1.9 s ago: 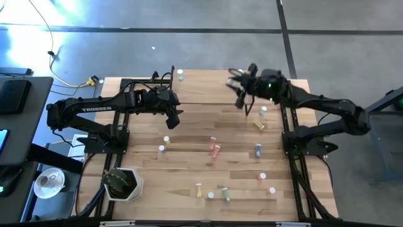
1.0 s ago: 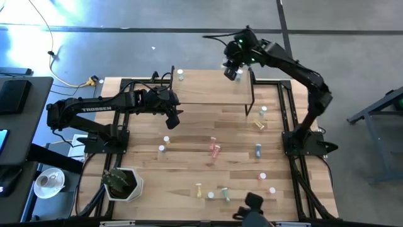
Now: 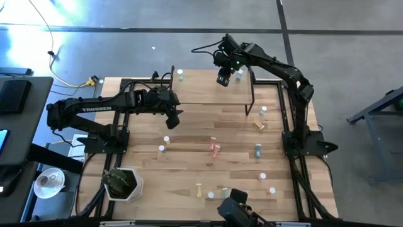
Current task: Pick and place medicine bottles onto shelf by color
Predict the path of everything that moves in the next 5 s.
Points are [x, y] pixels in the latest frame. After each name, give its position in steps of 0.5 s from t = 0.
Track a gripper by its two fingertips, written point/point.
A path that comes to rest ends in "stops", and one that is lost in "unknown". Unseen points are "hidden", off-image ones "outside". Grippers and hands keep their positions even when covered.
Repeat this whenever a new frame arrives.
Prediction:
robot's left gripper: [180, 104]/[183, 111] [180, 104]/[183, 111] [180, 104]/[183, 111] [180, 104]/[183, 111] [180, 104]/[183, 111] [180, 105]/[183, 111] [180, 105]/[183, 111] [180, 105]/[183, 111] [180, 105]/[183, 111] [179, 105]/[182, 112] [177, 113]/[179, 119]
robot's right gripper: [218, 76]/[220, 73] [219, 77]/[220, 73] [219, 77]/[220, 73] [219, 77]/[220, 74] [219, 80]/[221, 75] [219, 78]/[221, 72] [217, 76]/[219, 70] [218, 75]/[220, 69] [216, 72]/[219, 66] [219, 71]/[221, 64] [226, 87]/[228, 80]

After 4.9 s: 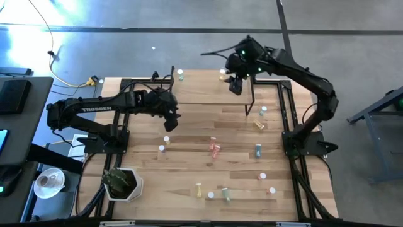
robot's left gripper: [178, 110]/[181, 116] [173, 123]/[175, 129] [170, 130]/[173, 137] [185, 134]/[187, 141] [186, 131]/[188, 137] [187, 129]/[188, 136] [186, 123]/[187, 130] [185, 119]/[186, 126] [181, 119]/[182, 126] [174, 115]/[176, 122] [173, 113]/[174, 121]
robot's right gripper: [224, 82]/[226, 75] [232, 102]/[234, 95] [230, 117]/[232, 110] [231, 122]/[234, 115] [240, 134]/[244, 128] [242, 137]/[247, 132] [229, 135]/[234, 129] [223, 144]/[226, 137] [214, 145]/[221, 139] [212, 156]/[219, 152] [212, 157]/[220, 154]

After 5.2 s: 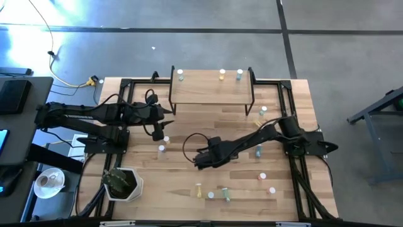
pink medicine bottle: hidden hidden hidden hidden hidden hidden [209, 137] [207, 128] hidden hidden hidden
robot's left gripper: [173, 113]/[174, 121] [173, 113]/[174, 121] [173, 113]/[174, 121] [173, 113]/[174, 121] [174, 116]/[174, 124] [174, 119]/[174, 127] [177, 117]/[177, 125] [185, 117]/[184, 125] [190, 118]/[189, 126] [192, 112]/[192, 120] [192, 109]/[192, 117]
robot's right gripper: [211, 157]/[220, 155] [211, 156]/[219, 155] [212, 155]/[217, 155] [214, 156]/[217, 156] [215, 159]/[218, 158] [214, 157]/[217, 156] [211, 143]/[214, 140] [206, 132]/[208, 127] [201, 127]/[202, 123] [200, 121]/[200, 117] [199, 121]/[199, 117]

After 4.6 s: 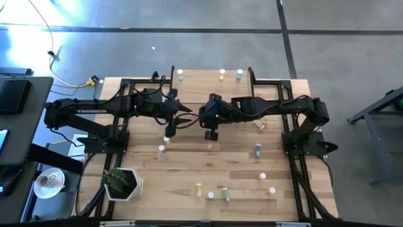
pink medicine bottle: hidden hidden hidden [195, 115] [194, 114] [193, 102] [192, 79] [193, 62] [198, 67] hidden hidden
robot's left gripper: [192, 112]/[192, 120] [192, 109]/[192, 117] [192, 111]/[191, 117] [192, 112]/[191, 117] [191, 111]/[191, 117] [189, 96]/[189, 102] [186, 58]/[187, 64] [190, 60]/[192, 64] [195, 69]/[196, 73] [197, 74]/[197, 78] [196, 73]/[197, 78]
robot's right gripper: [200, 121]/[200, 116] [199, 121]/[199, 117] [198, 120]/[199, 115] [198, 121]/[199, 116] [199, 121]/[200, 112] [210, 106]/[213, 96] [223, 95]/[227, 86] [227, 92]/[231, 84] stops

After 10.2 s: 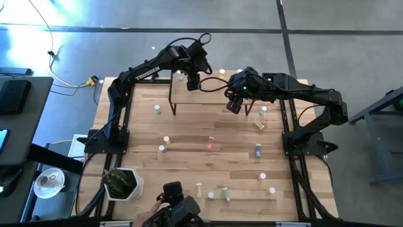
robot's left gripper: [196, 70]/[197, 76] [194, 75]/[195, 81] [198, 99]/[198, 104] [202, 116]/[202, 122] [200, 130]/[199, 136] [199, 140]/[198, 146] [198, 146]/[196, 152] [191, 143]/[191, 150] [191, 142]/[190, 148] [188, 141]/[187, 148] [187, 141]/[187, 148]
robot's right gripper: [227, 93]/[231, 85] [230, 101]/[233, 93] [236, 119]/[239, 111] [236, 139]/[238, 132] [230, 153]/[229, 145] [228, 160]/[227, 152] [229, 172]/[229, 165] [228, 185]/[231, 179] [227, 196]/[232, 189] [224, 197]/[230, 192] [225, 200]/[231, 194]

